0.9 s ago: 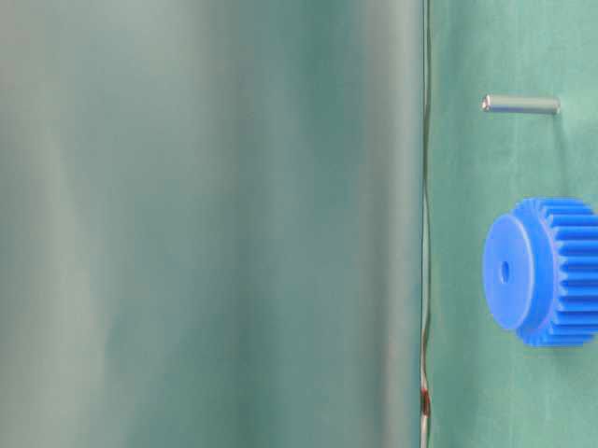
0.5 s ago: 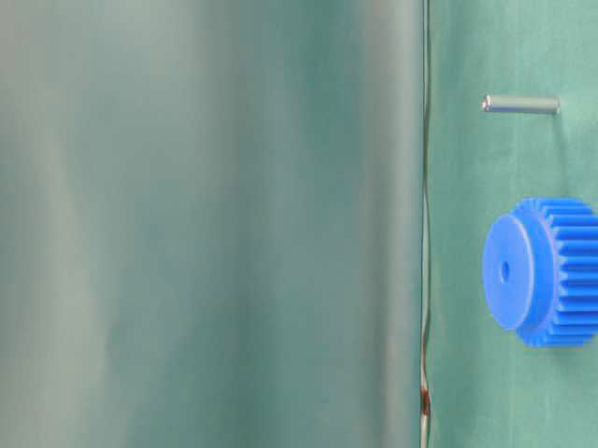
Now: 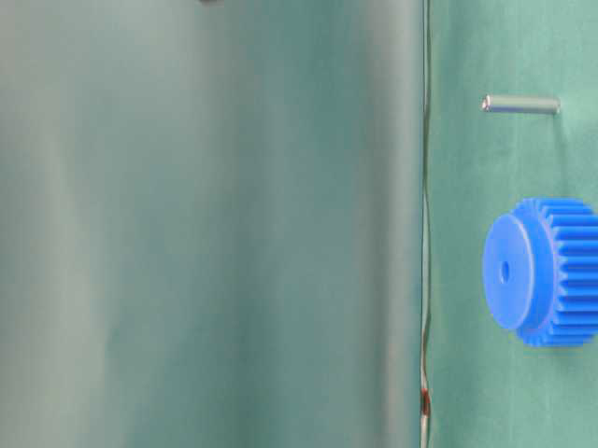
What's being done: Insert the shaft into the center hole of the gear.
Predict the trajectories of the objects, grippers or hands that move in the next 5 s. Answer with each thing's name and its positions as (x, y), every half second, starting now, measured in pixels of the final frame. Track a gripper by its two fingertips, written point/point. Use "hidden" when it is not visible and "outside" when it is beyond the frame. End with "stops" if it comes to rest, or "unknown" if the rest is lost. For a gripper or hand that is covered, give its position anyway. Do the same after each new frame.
metal shaft: (521, 105) (521, 105) (521, 105) (521, 105) (521, 105) (418, 115) (416, 161) (434, 196) (452, 232) (469, 267) (452, 272)
black robot gripper: outside (408, 87)/(381, 90) (484, 104)/(451, 100) (493, 108)/(470, 107) (491, 109)/(479, 110) (386, 115)/(377, 117) (381, 163)/(374, 165) (401, 201)/(393, 202) (420, 238)/(412, 240) (439, 275)/(430, 276) (420, 280)/(412, 281)

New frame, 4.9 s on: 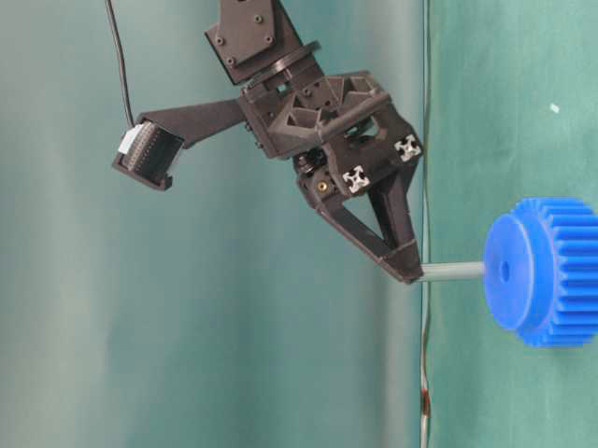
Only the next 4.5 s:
metal shaft: (448, 272) (468, 275) (462, 261) (477, 266) (493, 270) (522, 271) (528, 270) stops
black robot gripper: (415, 278)/(407, 279) (435, 287)/(429, 286) (430, 270)/(422, 271) (446, 272)/(439, 273) (462, 275)/(455, 275) (493, 275)/(485, 275) (501, 276)/(491, 275) (412, 233)/(404, 231) (302, 179)/(295, 176) (194, 126)/(189, 122)

